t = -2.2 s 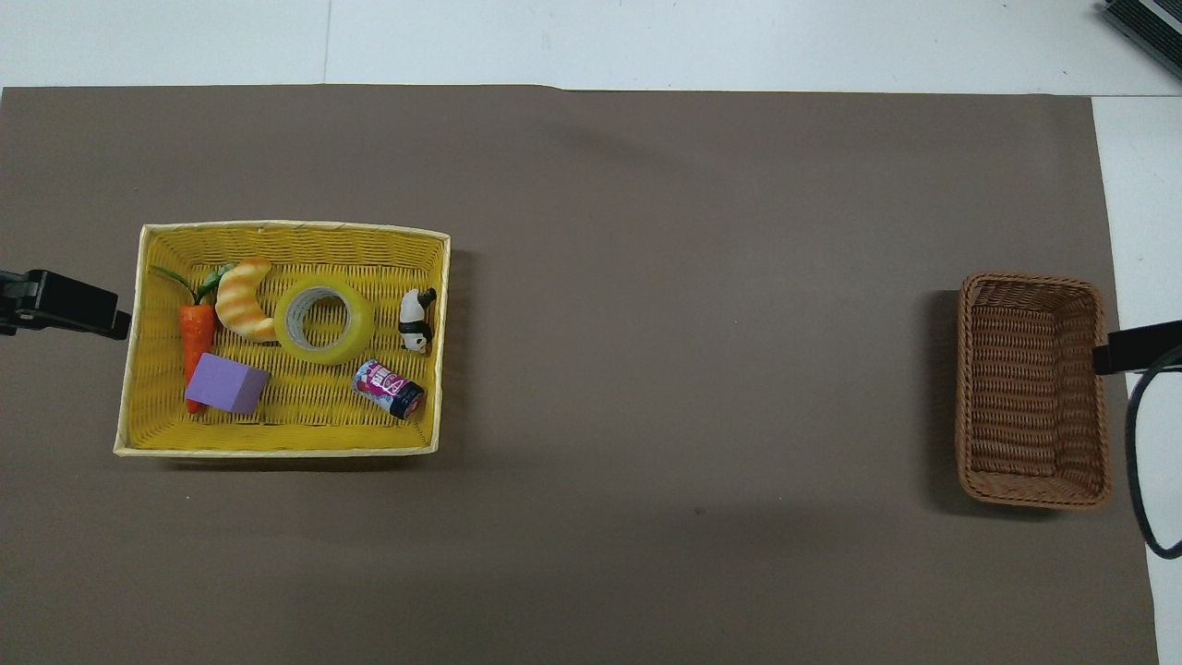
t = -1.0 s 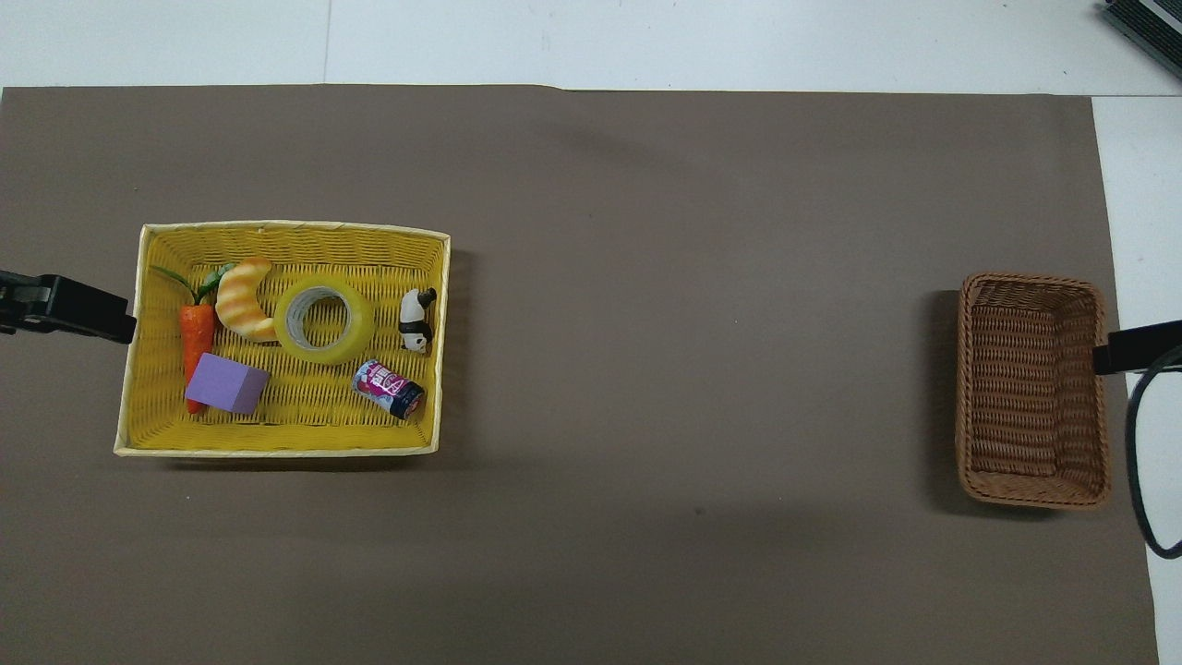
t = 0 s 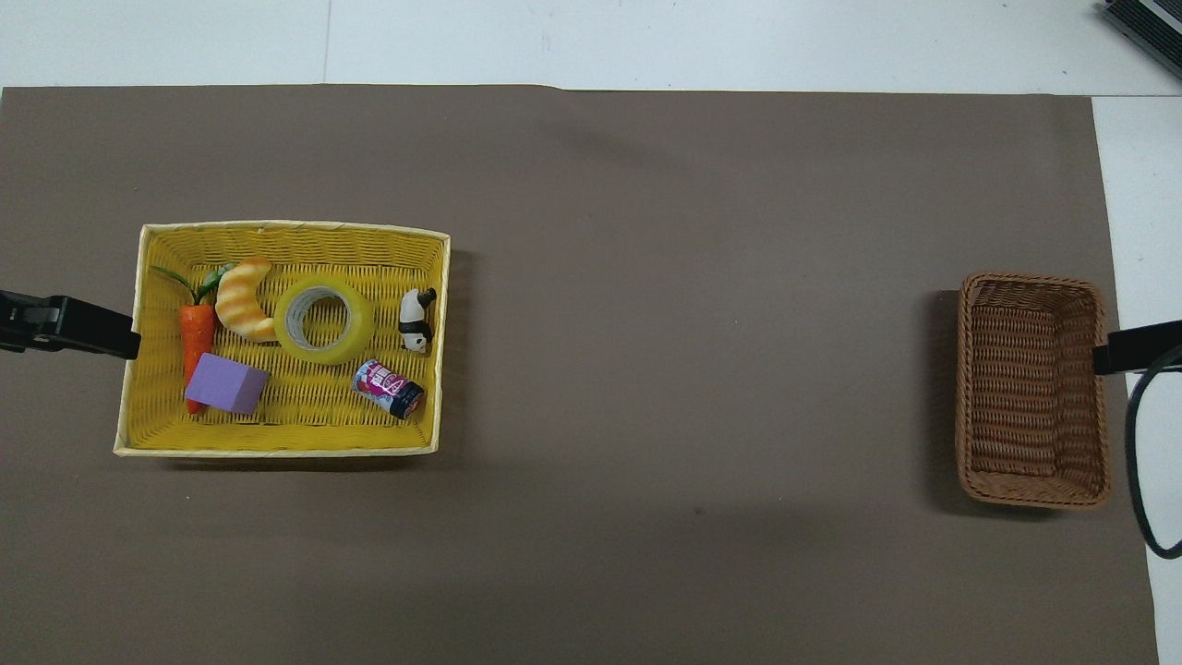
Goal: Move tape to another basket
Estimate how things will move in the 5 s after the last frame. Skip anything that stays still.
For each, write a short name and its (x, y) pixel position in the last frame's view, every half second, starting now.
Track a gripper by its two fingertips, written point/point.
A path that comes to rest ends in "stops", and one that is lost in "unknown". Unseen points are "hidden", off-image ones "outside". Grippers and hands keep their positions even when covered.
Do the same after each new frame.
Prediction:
yellow tape roll: (323, 320) (323, 320) (323, 320) (323, 320) (323, 320) (323, 320) (326, 322) (332, 322) (328, 302) (342, 311) (453, 347)
robot's left gripper: (126, 344)/(19, 339) (183, 337)/(87, 330) (231, 315)/(147, 310) (273, 299)/(198, 305) (297, 308)/(228, 322) (306, 331)/(256, 343) (307, 337)/(281, 343) (308, 326)/(292, 329) (293, 303)/(275, 306) (312, 317)/(292, 320) (416, 350)/(397, 352)

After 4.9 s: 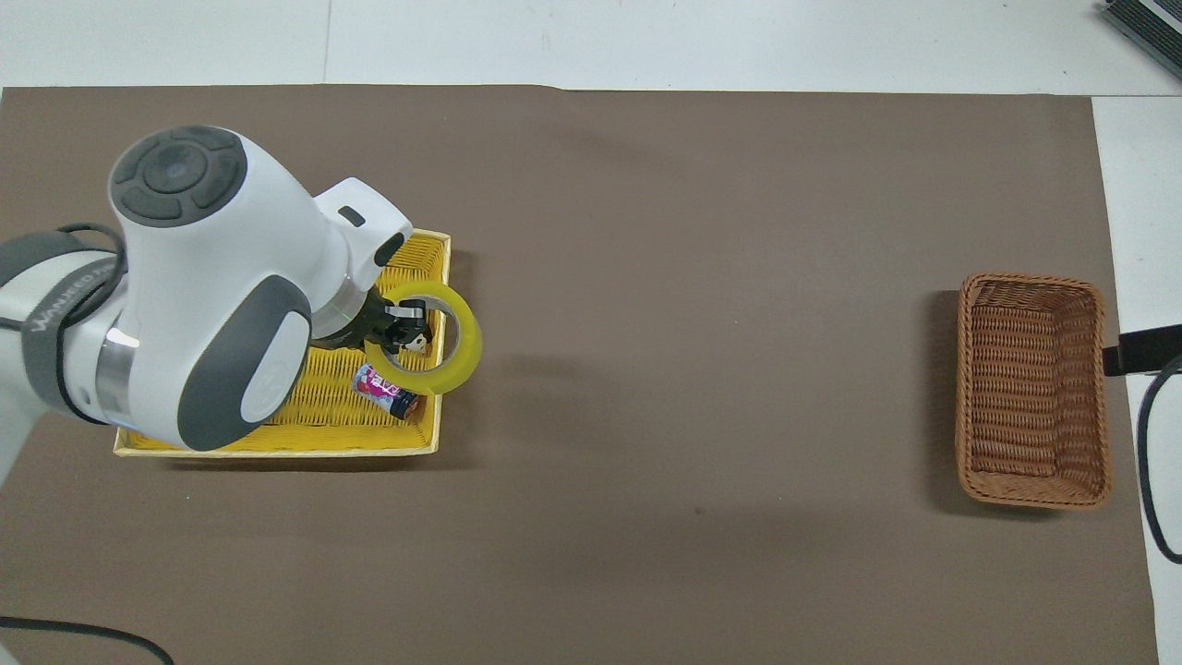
yellow tape roll: (423, 338) (546, 375) (638, 413) (704, 414) (761, 423) (780, 433) (799, 436) (805, 440) (807, 440) (813, 433) (860, 419)
robot's left gripper: (388, 340)/(369, 342) (512, 382)/(492, 385) (600, 417)/(580, 420) (674, 409)/(655, 412) (728, 425)/(708, 427) (744, 434)/(724, 435) (761, 435)/(741, 437) (766, 439)/(747, 441) (769, 440)/(749, 441) (814, 433)/(738, 438) (769, 396)/(682, 409)
robot's right gripper: outside/(1113, 361) outside/(1092, 373) (1064, 357)/(976, 353) (948, 383)/(879, 361) (887, 411)/(827, 382) (872, 419)/(818, 389) (869, 426)/(817, 401) (863, 431)/(819, 413) (859, 430)/(823, 416) (859, 432)/(829, 419) (909, 420)/(877, 407)

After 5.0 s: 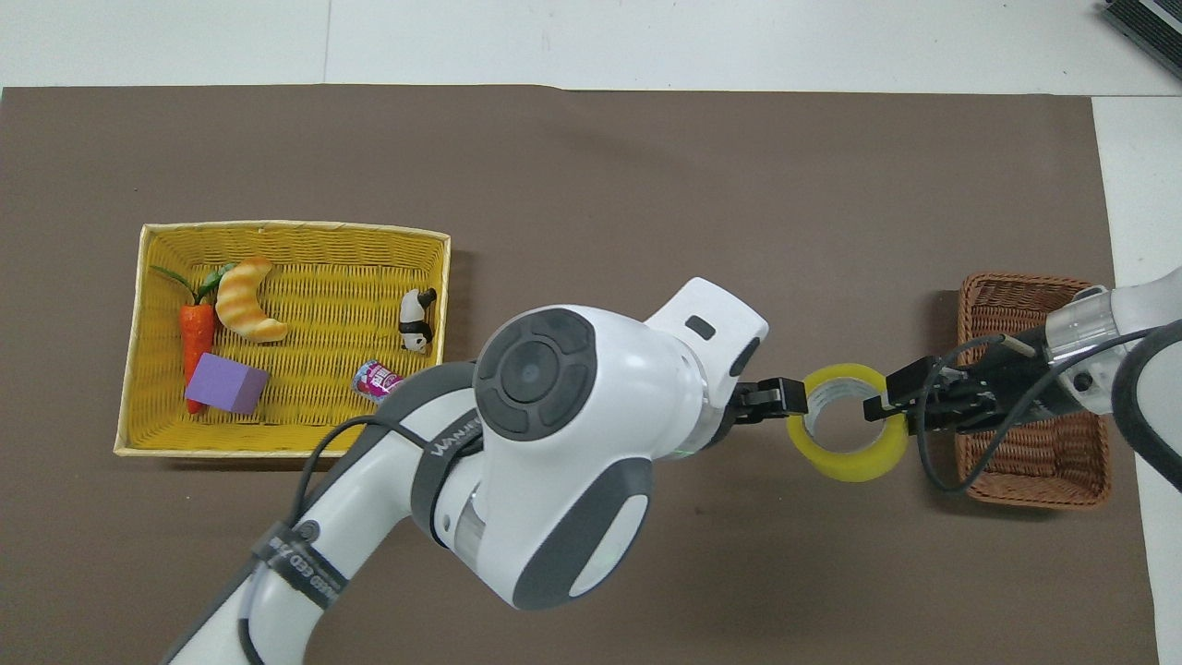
yellow tape roll: (848, 423) (971, 386) (1020, 370) (1027, 366) (1032, 369) (1043, 370) stops
robot's left gripper: (783, 405)/(696, 416) (601, 316)/(522, 340) (438, 272)/(358, 291) (306, 262)/(215, 267) (185, 281)/(86, 272) (117, 328)/(5, 318) (90, 338)/outside stops
robot's right gripper: (900, 423)/(868, 410) (1028, 385)/(988, 377) (1088, 364)/(1047, 362) (1085, 360)/(1046, 358) (1083, 365)/(1040, 363) (1100, 364)/(1034, 361) (1100, 359)/(1032, 354) (1105, 342)/(1024, 334) (1127, 358)/(1025, 353) outside/(1112, 335) outside/(1105, 330)

